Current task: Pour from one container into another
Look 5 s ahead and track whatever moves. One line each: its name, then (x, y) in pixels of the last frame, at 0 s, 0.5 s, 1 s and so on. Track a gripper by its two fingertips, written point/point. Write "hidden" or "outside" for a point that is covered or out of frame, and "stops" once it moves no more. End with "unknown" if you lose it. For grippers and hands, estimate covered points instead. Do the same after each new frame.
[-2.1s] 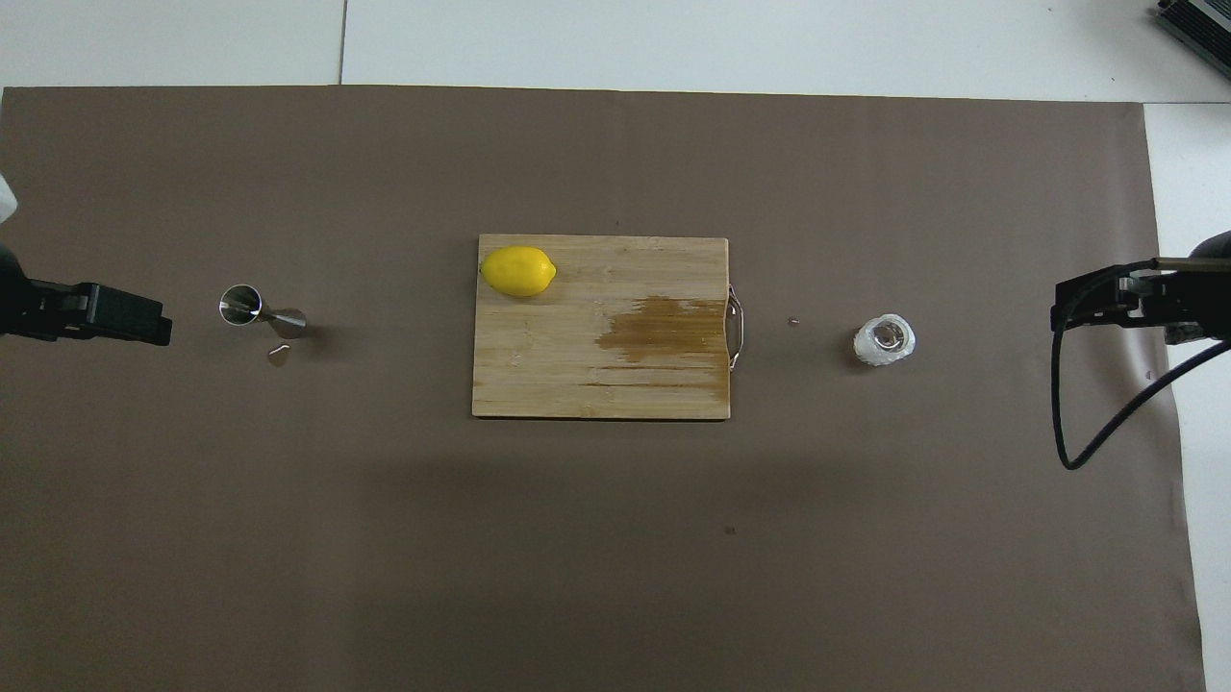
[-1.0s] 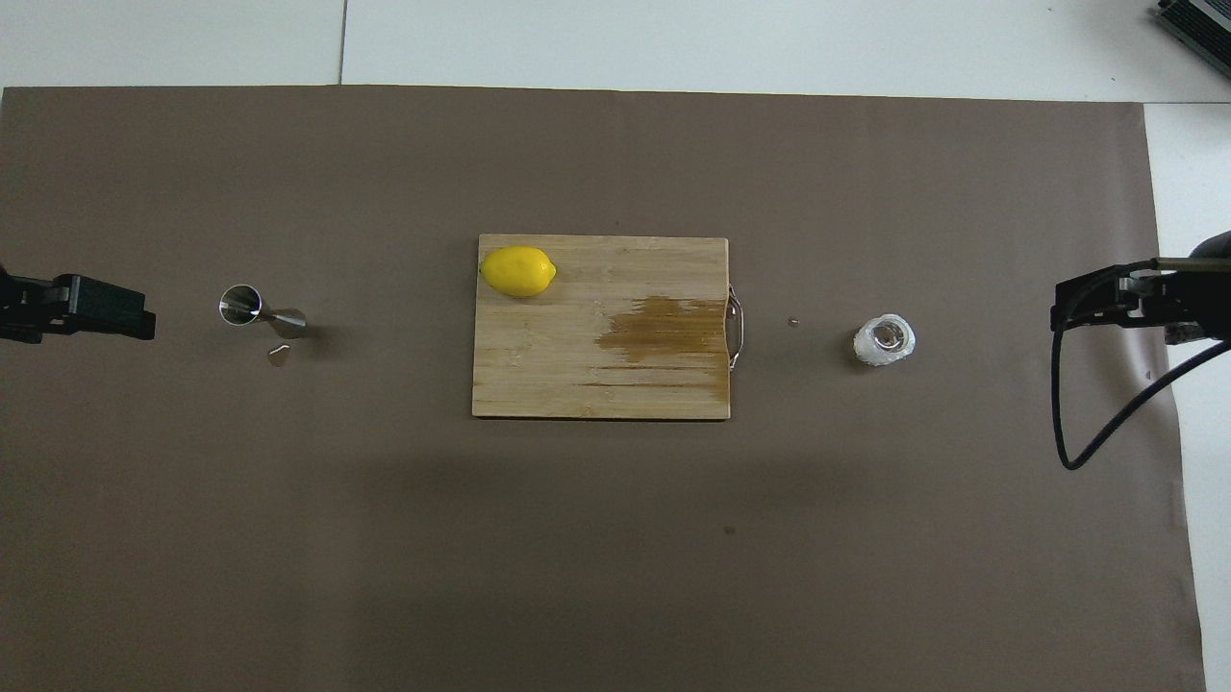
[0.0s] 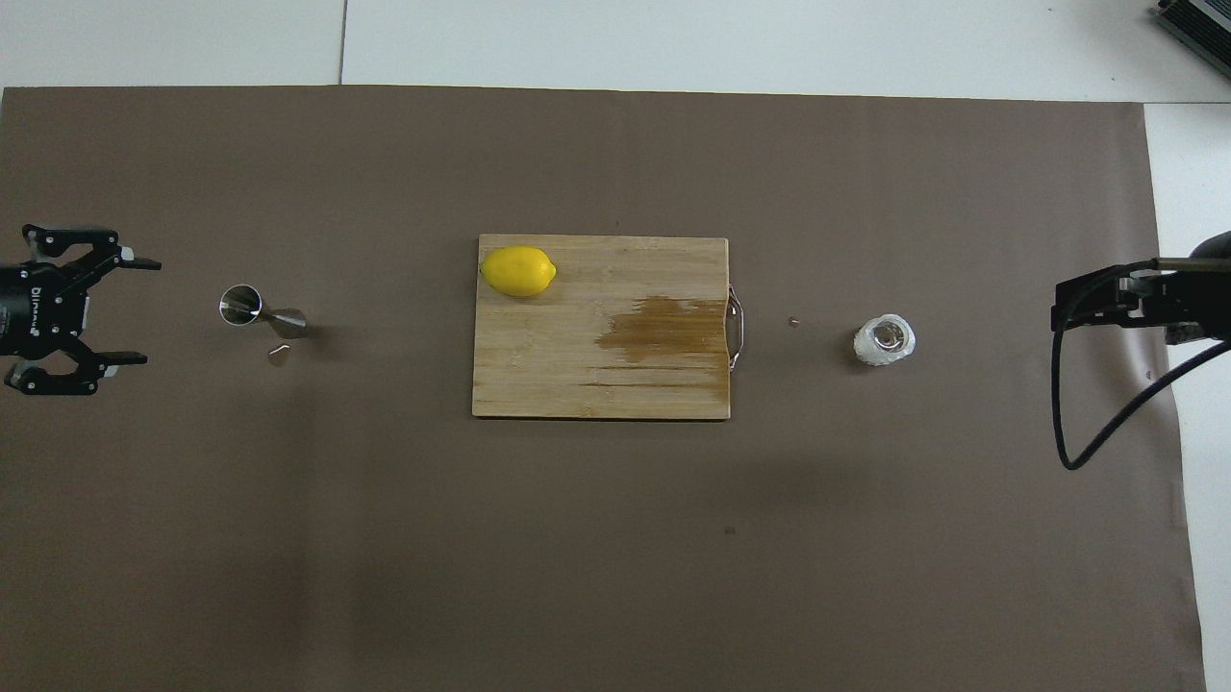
robot's left gripper: (149, 266)/(134, 351) (164, 269)/(198, 344) (175, 286)/(226, 338) (184, 290)/(238, 334) (209, 289)/(262, 331) (208, 289)/(263, 330) (225, 290)/(275, 327) stops

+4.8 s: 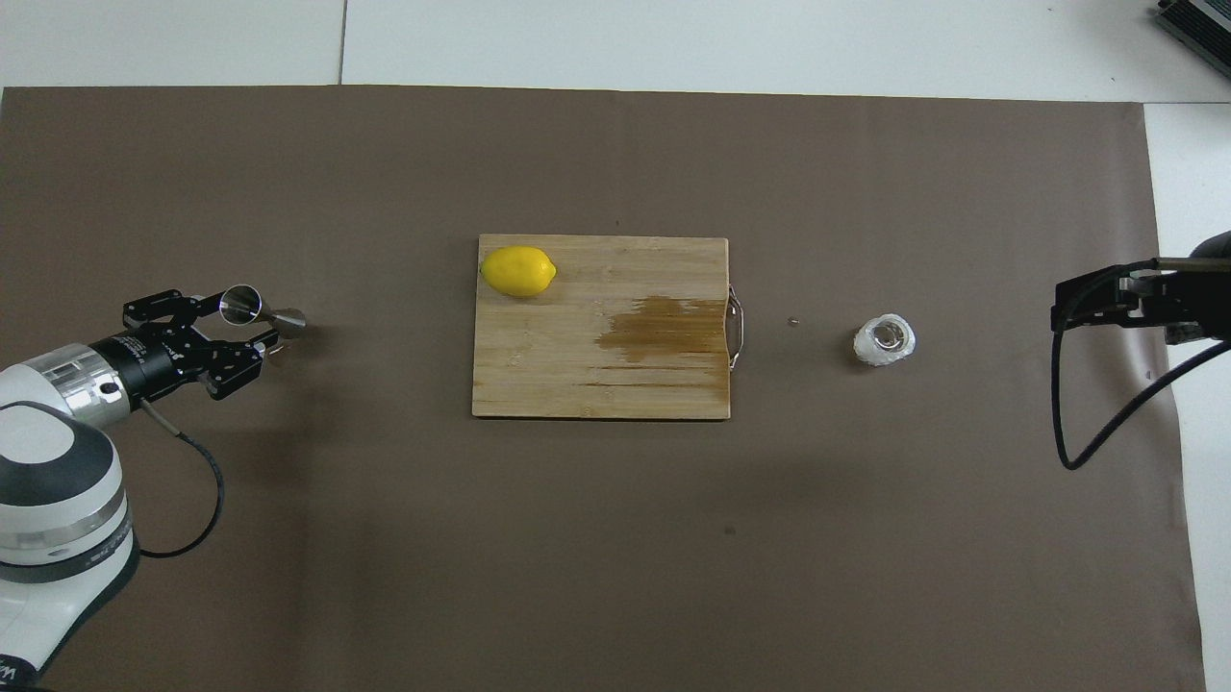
steel jigger: (260, 311) (260, 311) (260, 311) (261, 311) (268, 310) (309, 291) (357, 274) (483, 298) (579, 318) (631, 303) (659, 310)
robot's left gripper: (226, 296)/(270, 330) (222, 291)/(268, 326) (224, 290)/(269, 324) (229, 288)/(273, 323) (239, 292)/(269, 316) (253, 263)/(281, 290) (336, 251)/(360, 284) (471, 273)/(491, 311) (570, 307)/(588, 347) (624, 290)/(643, 328) (650, 289)/(671, 324)

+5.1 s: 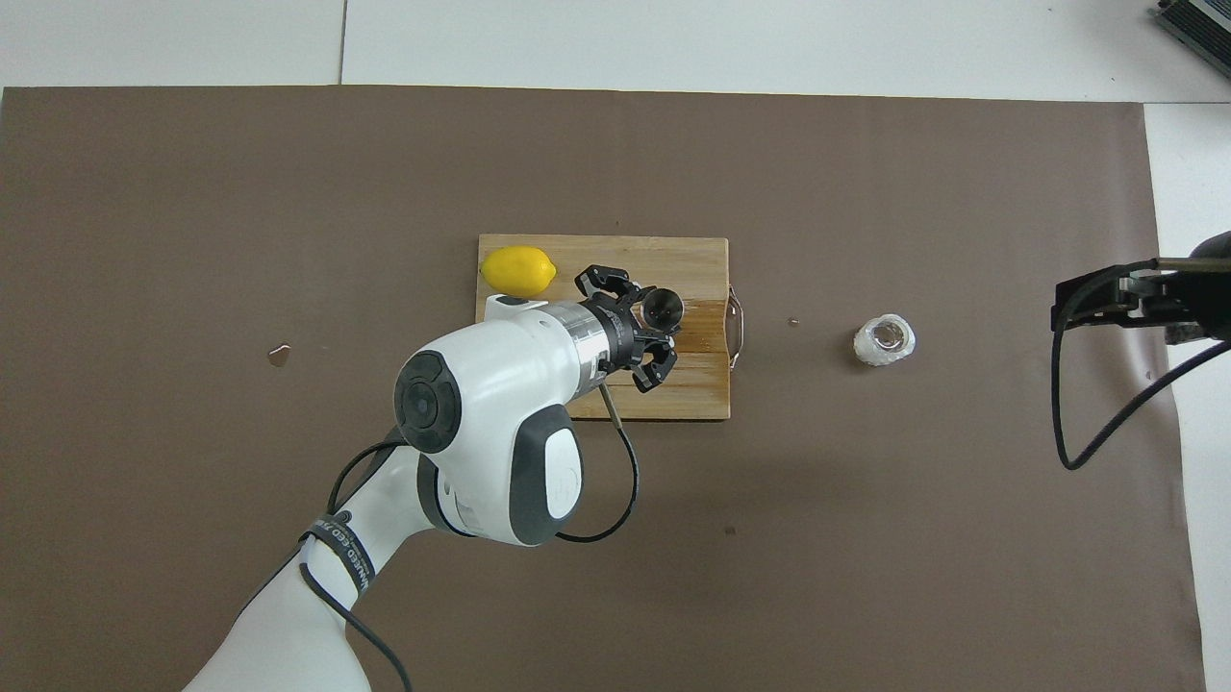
robot's left gripper: (653, 292)/(674, 327) (666, 315)/(686, 348) (665, 316)/(686, 350) (652, 305)/(691, 369) (665, 295)/(697, 368) (603, 266)/(614, 350) (484, 211)/(465, 294) (348, 183)/(304, 256) (257, 185)/(190, 238) (200, 257)/(103, 261) (140, 309)/(29, 308)
robot's right gripper: (1169, 329)/(1060, 318) (1169, 329)/(1060, 318) (1169, 329)/(1060, 318) (1169, 329)/(1060, 318) (1169, 329)/(1060, 318) (1177, 326)/(1071, 328) (1174, 310)/(1103, 358) (1093, 302)/(1062, 373) (987, 293)/(971, 360) (917, 298)/(899, 360) (885, 309)/(869, 369)

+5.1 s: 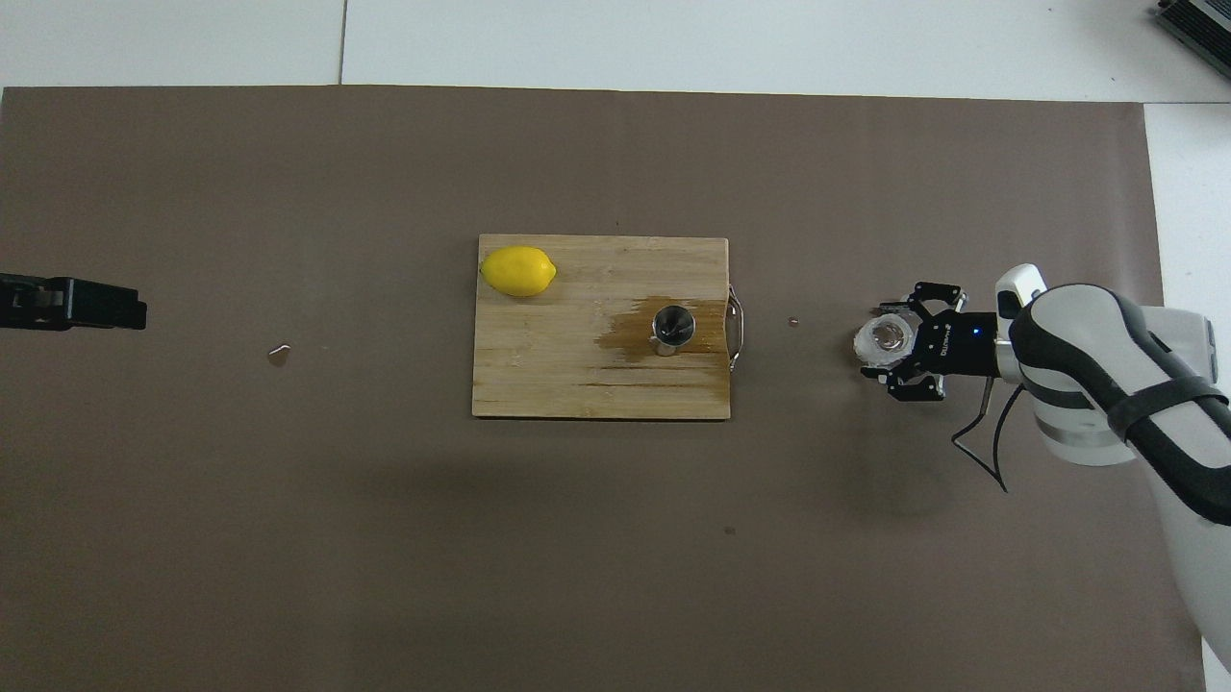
small clear glass: (885, 340) (885, 340) (883, 327) (848, 308) (785, 304) (730, 312) (710, 323) stops
robot's left gripper: (134, 313)/(22, 312) (106, 322)/outside (108, 353)/outside (108, 362)/outside stops
robot's right gripper: (881, 310)/(866, 369) (875, 310)/(861, 367) (868, 313)/(860, 346) (836, 296)/(826, 330) (777, 291)/(765, 328) (732, 301)/(719, 339) (718, 310)/(708, 350) (725, 311)/(717, 352) stops

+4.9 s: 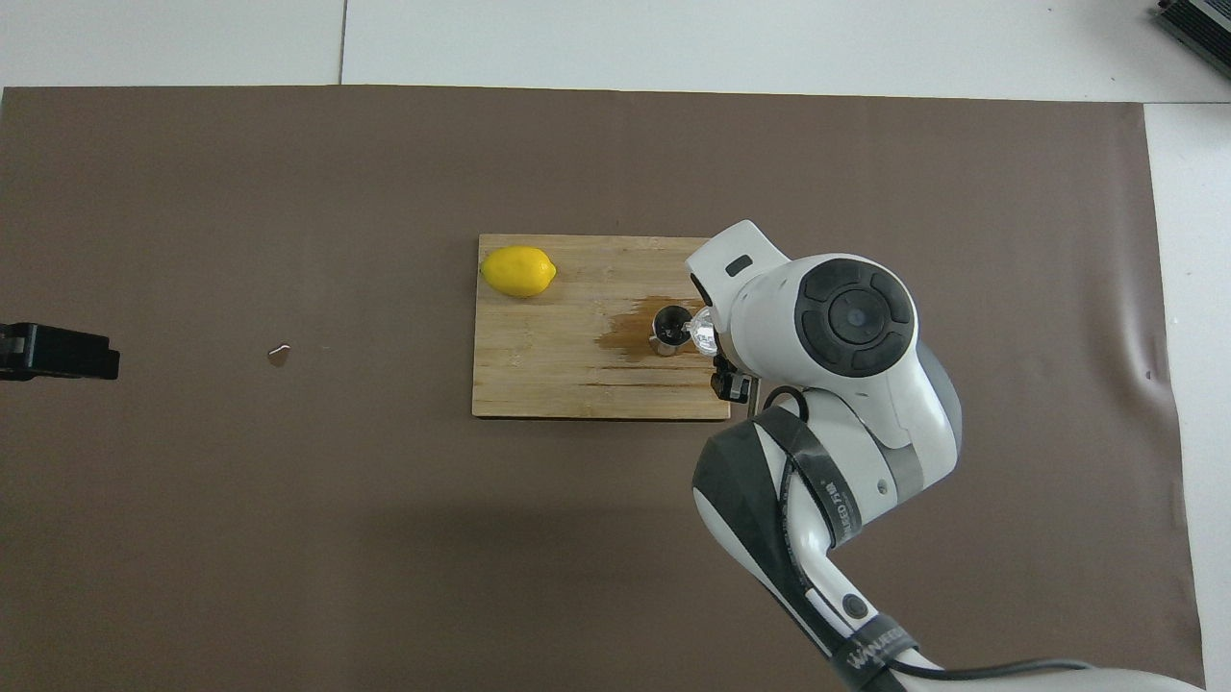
small clear glass: (710, 331) (696, 334) (698, 334) (700, 334) (700, 331) (702, 327) (709, 320) (767, 296) (826, 294) (860, 321) (889, 346)
robot's right gripper: (726, 311)/(719, 352) (719, 313)/(713, 354) (722, 314)/(717, 356) (722, 313)/(716, 355) (723, 311)/(715, 353) (725, 309)/(714, 350) (722, 304)/(710, 345) (769, 279)/(758, 320) (824, 281)/(816, 321) (874, 311)/(870, 348) (872, 327)/(868, 364)

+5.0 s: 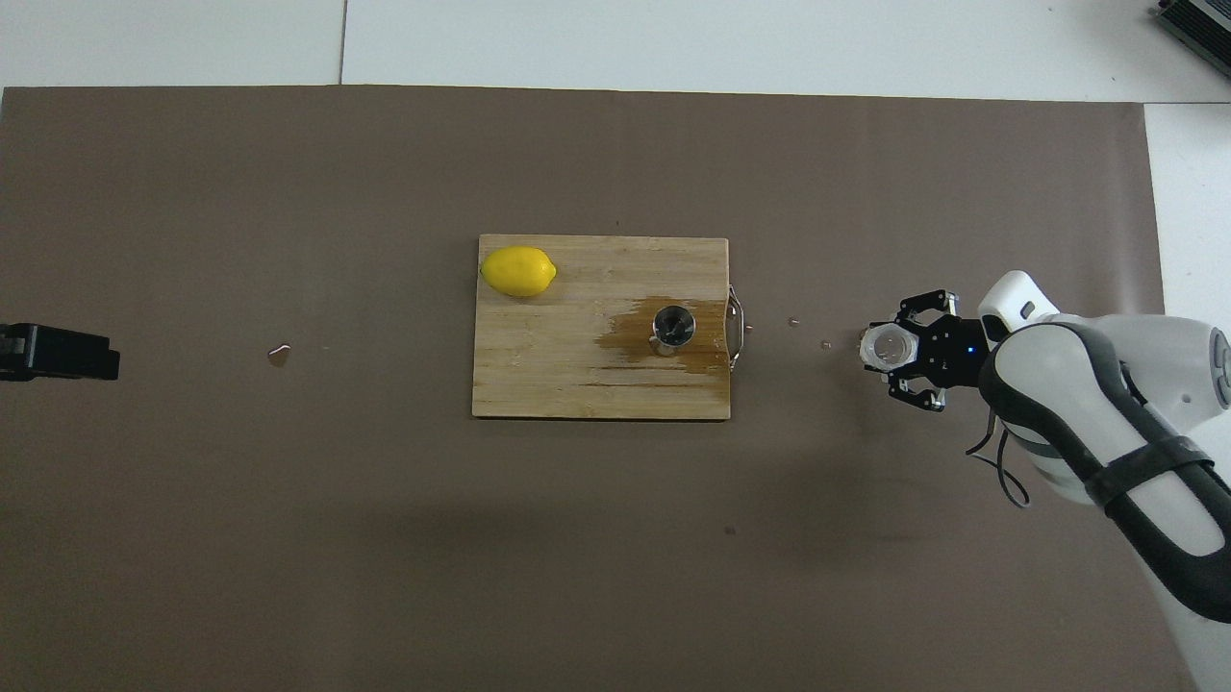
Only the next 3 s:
robot's right gripper: (872, 327)/(868, 363) (869, 327)/(863, 377) (868, 304)/(853, 371) (890, 321)/(865, 386) (939, 362)/(893, 414) (1013, 393)/(932, 405) (1116, 375)/(1015, 362)

